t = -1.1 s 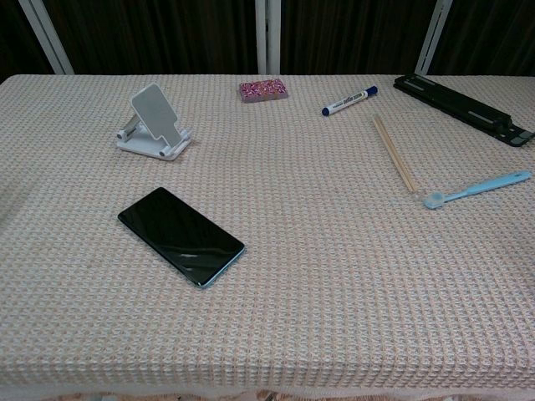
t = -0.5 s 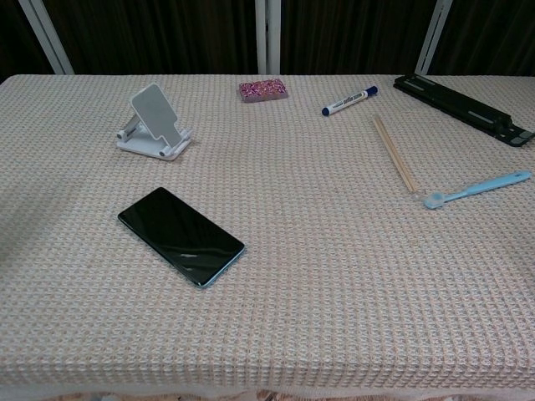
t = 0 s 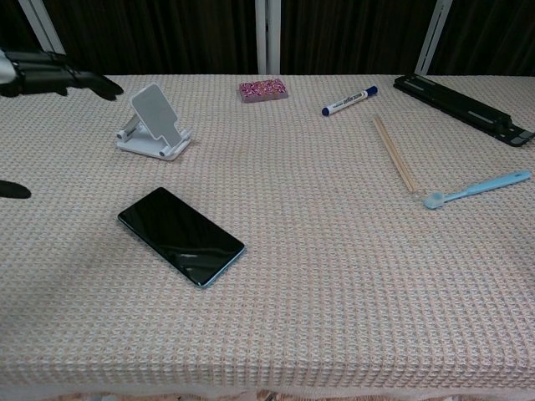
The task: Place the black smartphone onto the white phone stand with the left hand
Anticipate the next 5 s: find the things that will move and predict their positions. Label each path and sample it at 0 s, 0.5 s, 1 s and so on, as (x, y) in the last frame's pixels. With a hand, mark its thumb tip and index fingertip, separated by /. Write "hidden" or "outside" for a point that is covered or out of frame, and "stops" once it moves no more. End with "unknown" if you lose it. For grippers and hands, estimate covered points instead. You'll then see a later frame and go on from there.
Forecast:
black smartphone: (181, 236) (181, 236) (181, 236) (181, 236) (181, 237) (180, 237) (179, 237) (176, 228) (154, 181) (103, 95) (75, 61)
left robot hand: (29, 194)/(115, 98) (104, 253)/(196, 175) (119, 257)/(210, 190) (128, 252)/(214, 198) (134, 252)/(209, 210) (136, 254)/(203, 217) (137, 251)/(201, 216) (138, 242)/(196, 206) (118, 200)/(174, 162) (68, 116)/(125, 77) (46, 80)/(102, 50)

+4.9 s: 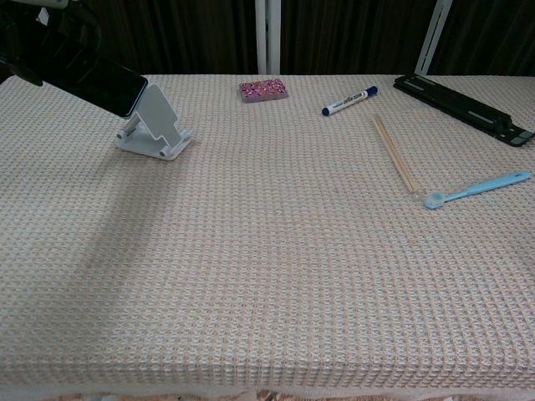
black smartphone: (71, 63) (91, 53) (103, 65) (121, 74) (127, 83) (139, 90) (141, 95) (143, 98) (148, 99) (147, 97) (145, 95)
left robot hand: (41, 84)/(95, 52) (68, 67)/(128, 42) (80, 76)/(134, 53) (100, 83)/(149, 63) (106, 91)/(153, 71) (118, 97)/(163, 79) (119, 102)/(163, 84) (122, 105)/(167, 87) (128, 107)/(184, 90) (129, 112)/(198, 91) (125, 113)/(197, 89)

